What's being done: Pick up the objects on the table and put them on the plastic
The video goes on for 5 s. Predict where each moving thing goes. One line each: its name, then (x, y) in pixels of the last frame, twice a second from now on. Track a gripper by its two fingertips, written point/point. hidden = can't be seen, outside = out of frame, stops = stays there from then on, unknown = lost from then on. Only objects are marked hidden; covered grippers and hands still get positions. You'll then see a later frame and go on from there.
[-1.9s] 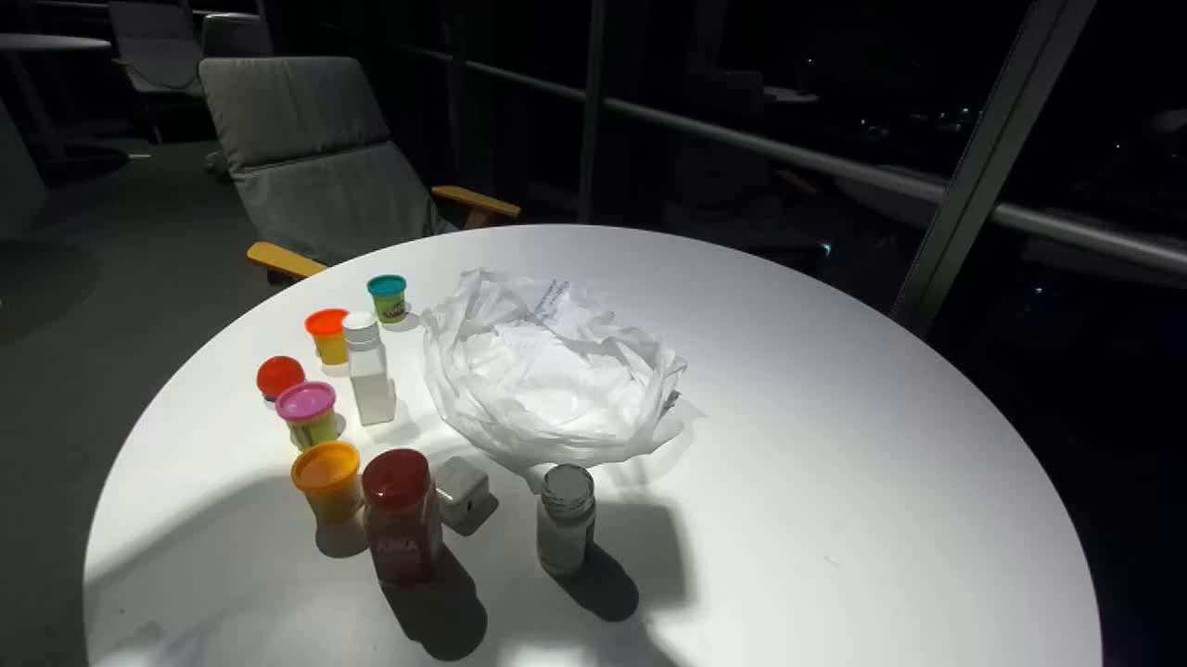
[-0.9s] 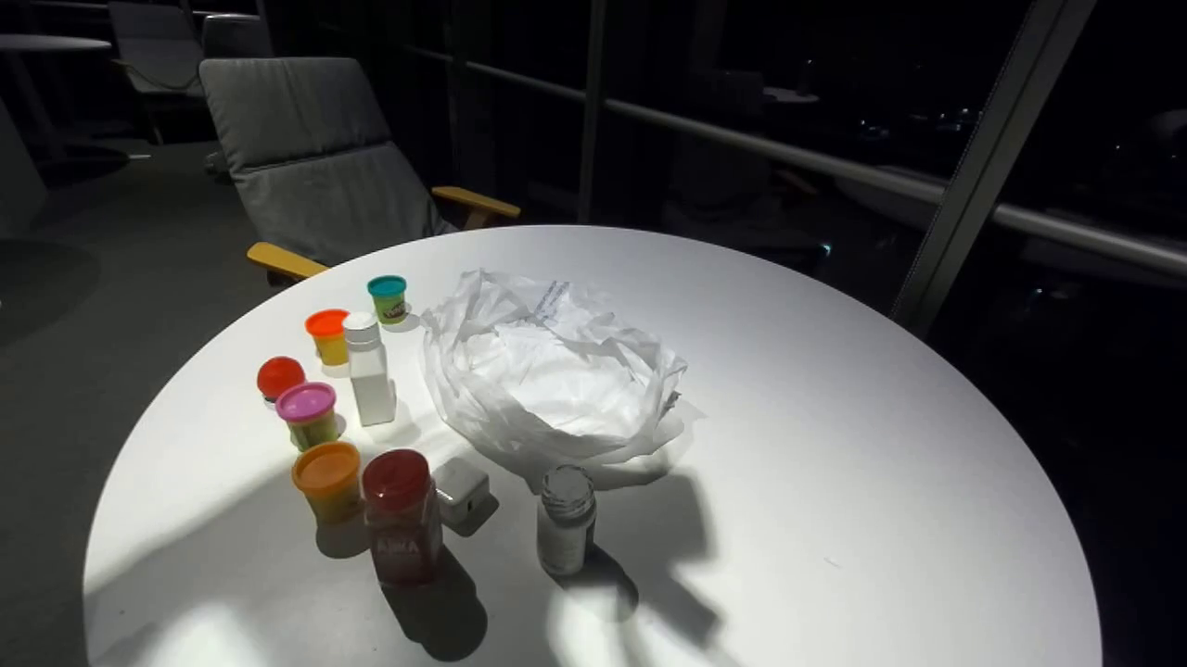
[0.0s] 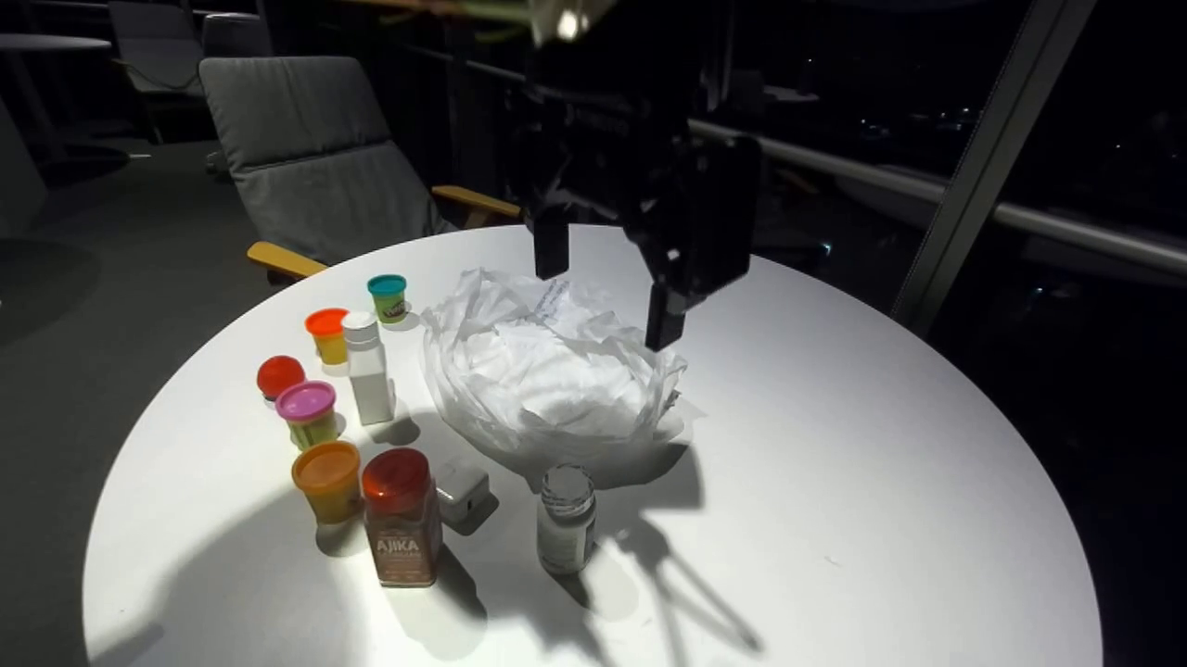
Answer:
white pill bottle: (566, 521) (566, 521) (566, 521) (566, 521) (571, 522) (586, 480) (610, 389) (623, 327) (612, 368) (622, 388) (627, 393)
gripper: (668, 337)/(560, 276) (646, 442)/(564, 375) (615, 494)/(546, 424) (604, 529)/(541, 454) (589, 531)/(555, 487) (612, 444)/(581, 412) (650, 253)/(617, 237) (639, 321)/(613, 301) (624, 363)/(600, 342) (642, 391)/(617, 362) (639, 335)/(585, 298)

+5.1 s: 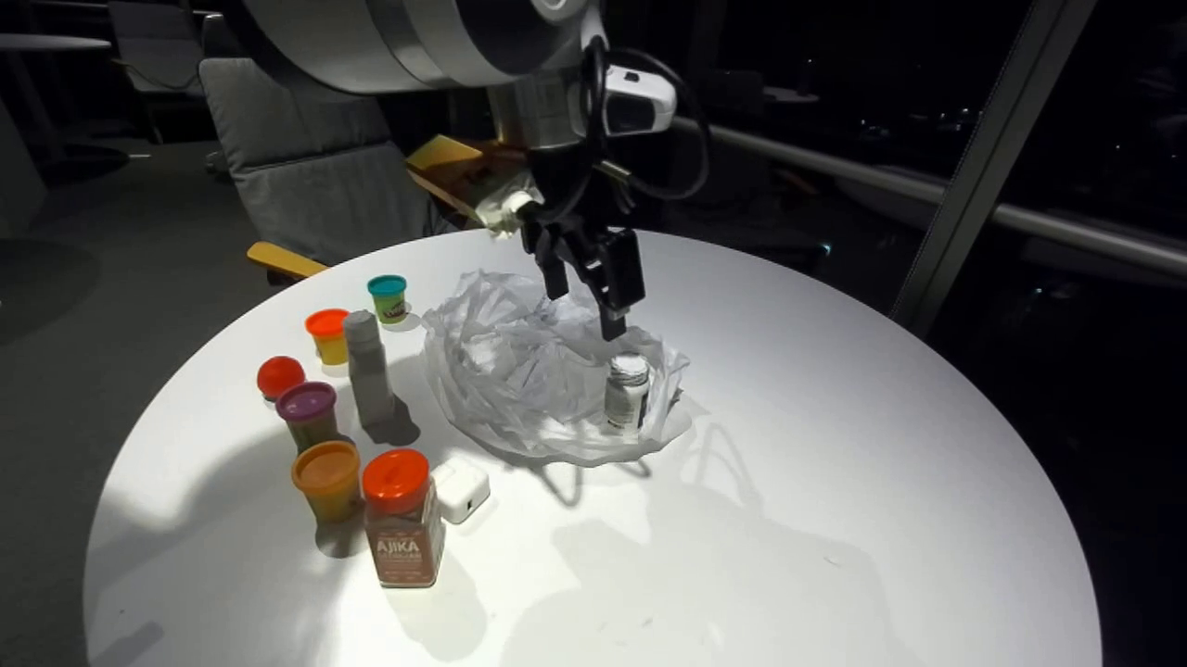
red-lidded Ajika spice jar: (403, 519) (403, 519) (403, 519) (403, 519) (403, 519) (405, 522) (422, 504) (467, 441) (534, 350) (576, 295) (595, 316)
gripper: (613, 334)/(560, 299) (519, 378)/(472, 332) (448, 429)/(410, 363) (442, 478)/(407, 400) (420, 514)/(386, 433) (407, 539)/(383, 477) (414, 513)/(396, 471) (463, 393)/(439, 364) (556, 259)/(527, 242) (586, 280)/(559, 262) (606, 298)/(581, 281)

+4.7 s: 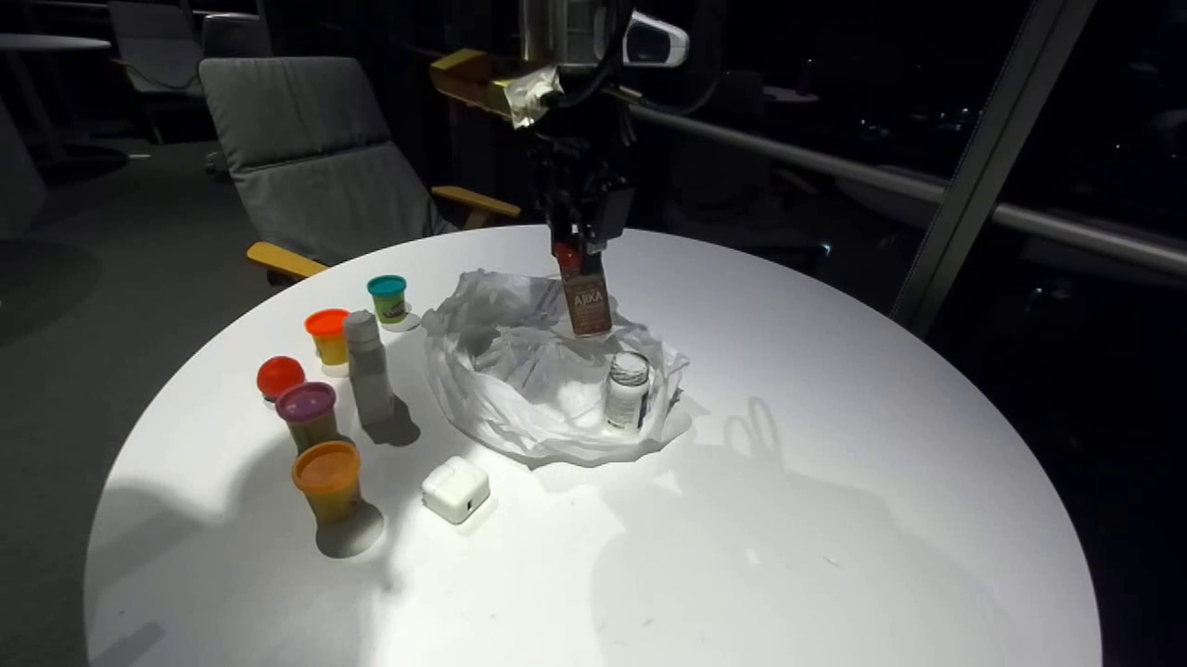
red-lidded Ajika spice jar: (582, 287) (607, 341) (611, 346) stops
white charger block: (456, 489) (456, 489) (456, 489) (456, 489) (456, 489) (456, 489) (456, 489) (457, 489) (473, 494) (520, 378) (552, 344)
gripper: (592, 273)/(566, 257) (615, 327)/(591, 310) (627, 327)/(594, 304) (603, 239)/(548, 219) (541, 332)/(467, 305) (511, 440)/(427, 399) (486, 480)/(405, 435) (489, 505)/(412, 459) (493, 510)/(452, 483) (544, 397)/(505, 374) (574, 345)/(541, 325)

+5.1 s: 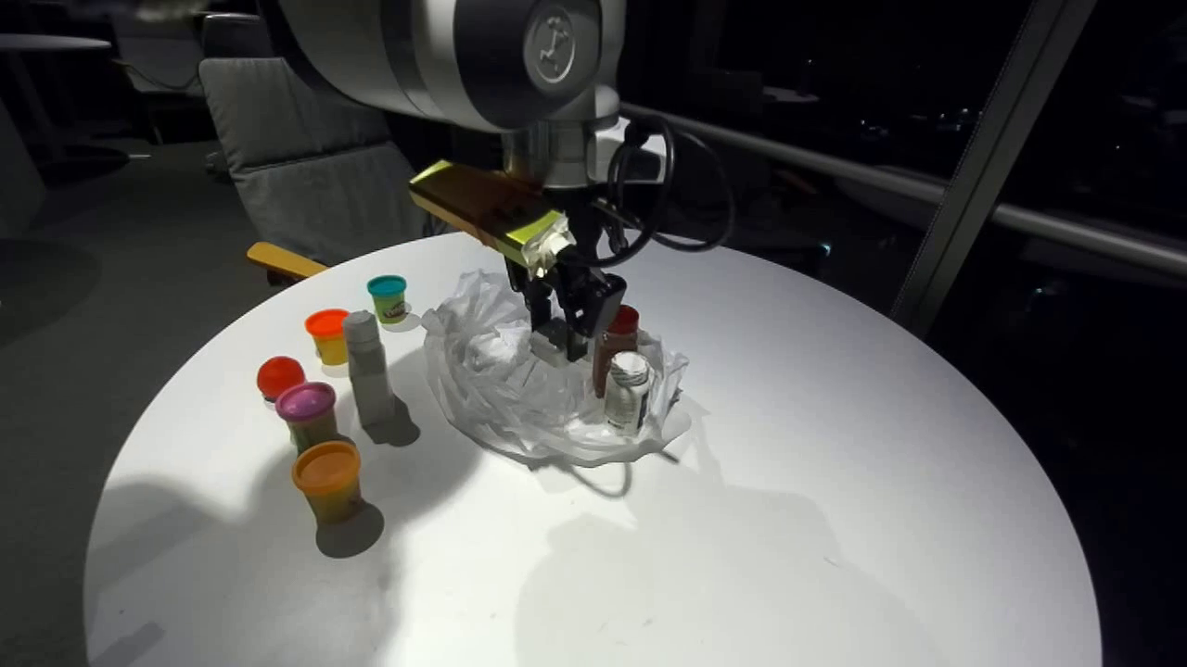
white charger block: (556, 341) (558, 377) (556, 391) stops
yellow tub with light orange lid: (328, 480) (328, 480) (328, 480) (328, 480) (328, 480) (334, 479) (363, 476) (393, 472) (478, 408) (517, 376) (551, 354)
gripper: (576, 355)/(544, 334) (575, 391)/(546, 368) (592, 357)/(541, 317) (496, 383)/(441, 336) (402, 464)/(340, 412) (371, 479)/(305, 428) (360, 494)/(303, 450) (372, 493)/(335, 464) (498, 412)/(460, 385) (552, 308)/(519, 285) (566, 358)/(539, 331)

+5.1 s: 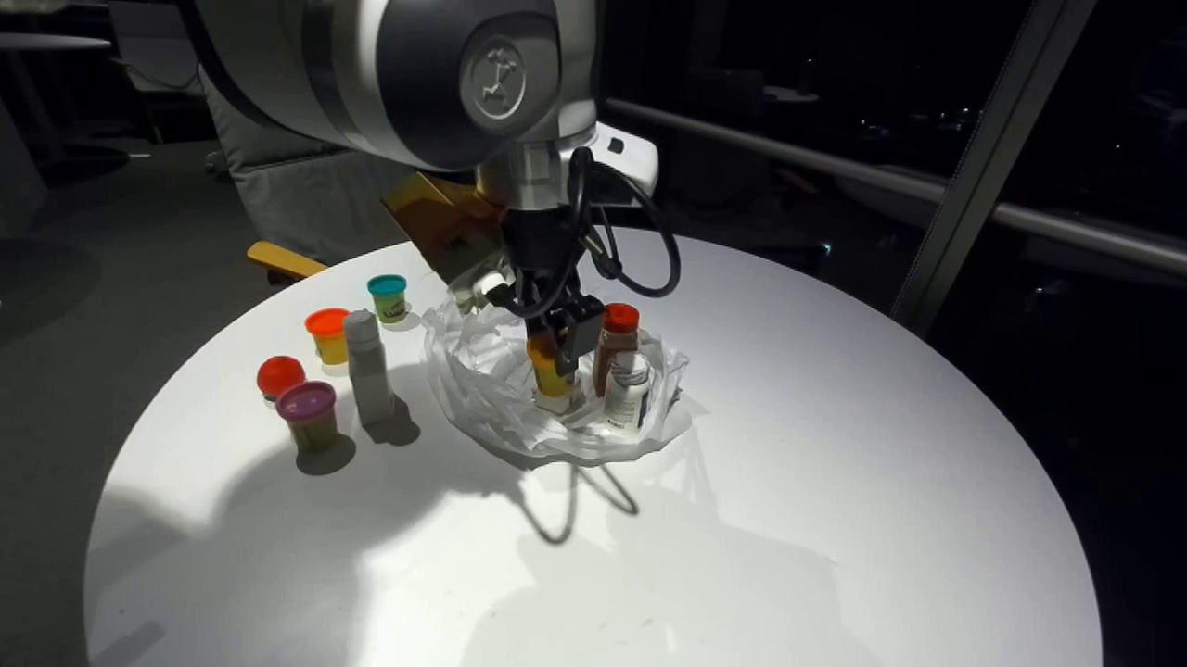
yellow tub with light orange lid: (553, 365) (562, 397) (569, 404) stops
tall bottle of white powder: (369, 369) (369, 369) (369, 369) (369, 369) (369, 369) (371, 367) (373, 365) (377, 364) (400, 362) (436, 287) (519, 251)
gripper: (566, 371)/(539, 343) (575, 410)/(549, 381) (594, 374)/(548, 333) (518, 271)/(462, 242) (434, 294)/(376, 269) (427, 332)/(363, 309) (417, 331)/(349, 310) (419, 341)/(359, 324) (418, 330)/(392, 323) (448, 231)/(421, 224) (542, 201)/(517, 193)

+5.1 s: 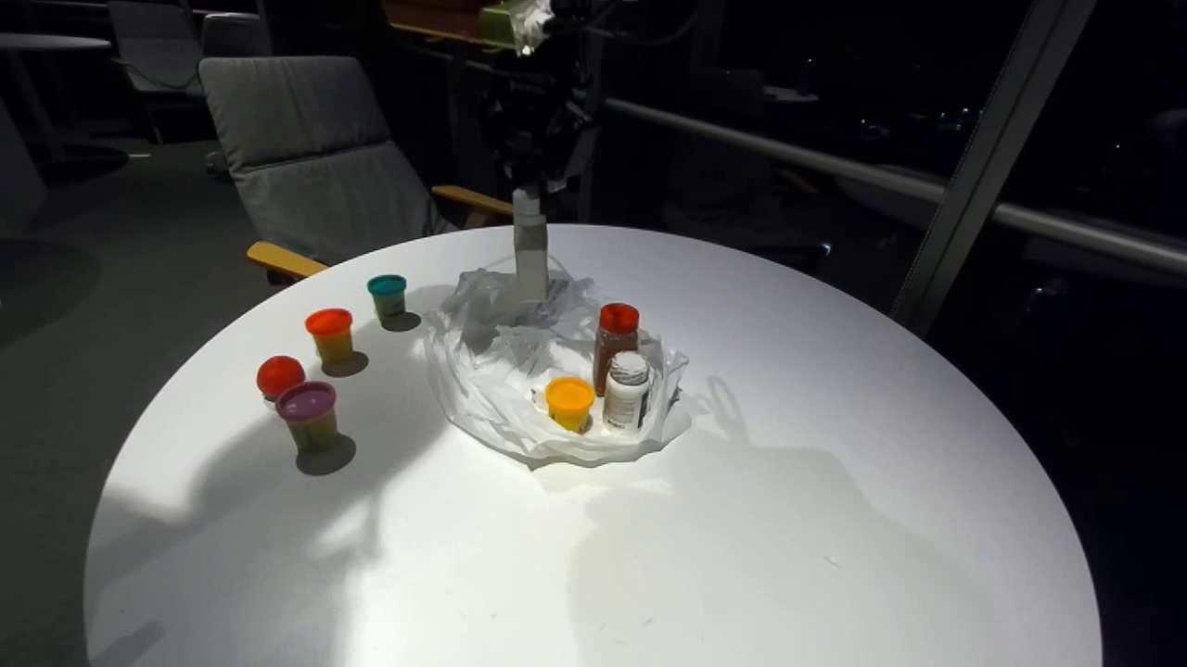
tall bottle of white powder: (530, 246) (546, 285) (560, 324) (573, 324) stops
yellow tub with pink lid: (308, 415) (308, 415) (308, 415) (308, 415) (308, 415) (308, 415) (308, 415) (308, 415) (308, 415) (317, 419) (358, 381)
gripper: (550, 211)/(526, 203) (567, 258)/(546, 248) (582, 305)/(562, 295) (596, 279)/(561, 266) (540, 218)/(483, 201) (416, 312)/(355, 289) (360, 381)/(294, 353) (345, 387)/(277, 358) (342, 424)/(276, 391) (346, 417)/(300, 393) (379, 384)/(344, 364)

